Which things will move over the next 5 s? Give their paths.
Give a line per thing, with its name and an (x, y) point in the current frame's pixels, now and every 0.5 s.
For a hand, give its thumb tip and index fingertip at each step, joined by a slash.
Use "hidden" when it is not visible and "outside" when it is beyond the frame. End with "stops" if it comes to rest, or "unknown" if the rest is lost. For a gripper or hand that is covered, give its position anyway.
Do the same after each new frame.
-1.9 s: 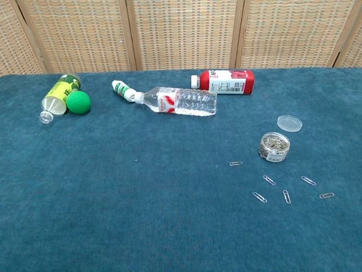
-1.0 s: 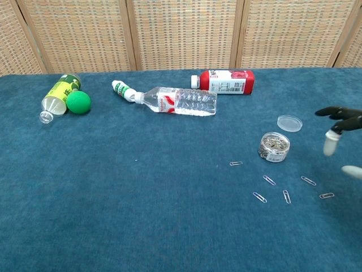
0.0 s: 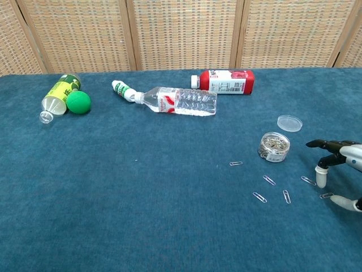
silver paper clip: (327, 196) (327, 196) (327, 197) (329, 197) (333, 179) (304, 148) (276, 133) (274, 140) (275, 143) stops
right robot hand: (332, 198)/(321, 186) (329, 199)/(320, 189) (327, 200)/(323, 192) (327, 200)/(326, 194) (330, 182)/(332, 178) (302, 150)/(303, 146) (275, 135)/(276, 131) (274, 140)/(274, 136) (278, 139)/(274, 133) (278, 134)/(273, 126) (266, 165)/(255, 157)

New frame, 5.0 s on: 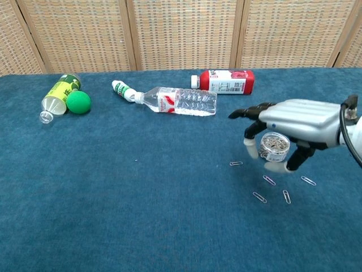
silver paper clip: (287, 197) (287, 197) (287, 197) (287, 197) (287, 197) (289, 198) (286, 194) (285, 186) (287, 156) (275, 137) (274, 133)
right robot hand: (266, 165)/(255, 157) (282, 191)/(269, 186) (292, 197)/(280, 193) (292, 199)/(279, 195) (296, 202)/(282, 197) (296, 201)/(285, 198) (288, 192)/(285, 197) (286, 184)/(285, 191) (290, 154)/(286, 160) (277, 133)/(275, 140) (275, 130)/(274, 136)

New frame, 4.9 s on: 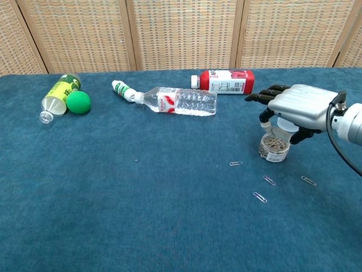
silver paper clip: (273, 133) (278, 134) (278, 130) (278, 134) (277, 144) (277, 144) (277, 144) hidden hidden hidden hidden
right robot hand: (274, 130)/(273, 136) (279, 130)/(277, 136) (280, 127)/(278, 132) (281, 132)/(276, 130) (284, 140)/(271, 125) (287, 129)/(273, 108) (280, 161)/(261, 139) (251, 170)/(239, 173) (249, 175)/(244, 187) (263, 179)/(263, 193) (276, 178)/(276, 187)

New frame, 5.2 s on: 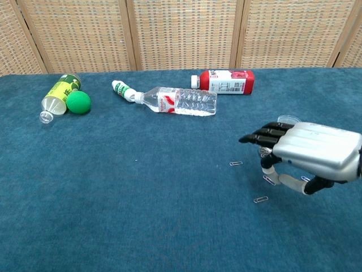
silver paper clip: (261, 199) (261, 199) (261, 199) (261, 199) (261, 199) (261, 199) (262, 200) (262, 201) (266, 170) (277, 136) (284, 139)
right robot hand: (281, 177)/(278, 183) (273, 180)/(262, 171) (265, 198)/(246, 170) (260, 204)/(246, 181) (256, 197)/(248, 185) (257, 200)/(251, 190) (258, 203)/(253, 196) (258, 204)/(258, 199) (262, 173)/(263, 169) (274, 139)/(275, 135) (282, 142)/(283, 138)

